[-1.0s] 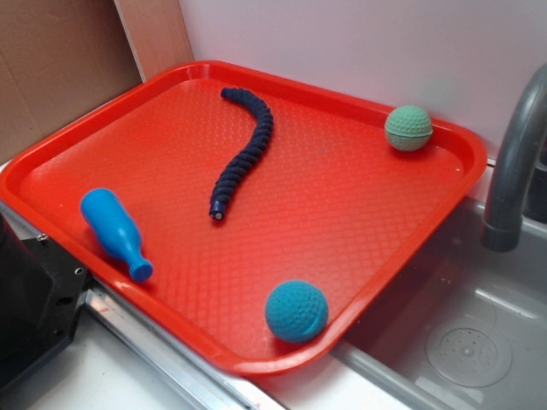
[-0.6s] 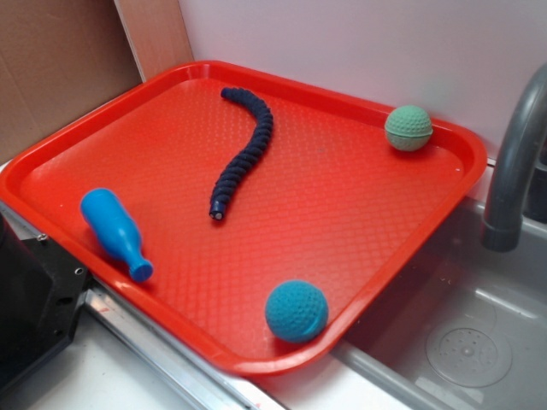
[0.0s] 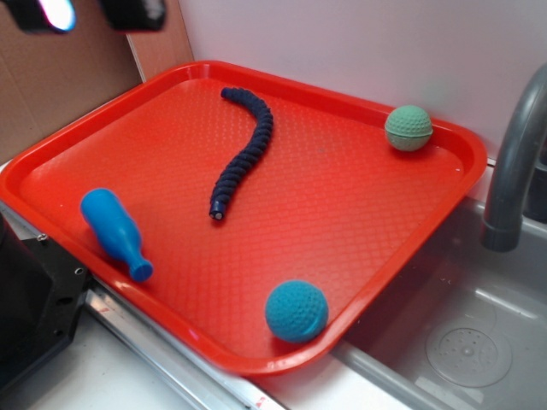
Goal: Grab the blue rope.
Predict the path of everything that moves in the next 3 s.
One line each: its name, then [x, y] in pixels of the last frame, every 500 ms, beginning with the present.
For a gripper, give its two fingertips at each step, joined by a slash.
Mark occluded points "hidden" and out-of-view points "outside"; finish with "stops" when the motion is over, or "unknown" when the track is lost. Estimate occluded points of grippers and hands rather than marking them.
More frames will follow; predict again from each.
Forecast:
dark blue rope: [252, 148] [252, 148] [252, 148] [253, 148] [256, 149] [231, 102] [216, 74]
robot's right gripper: [74, 38]/[148, 36] [171, 97]/[236, 104] [209, 150]/[265, 163] [219, 173]/[262, 183] [236, 175]/[258, 181] [207, 139]/[230, 144] [171, 33]/[189, 39]

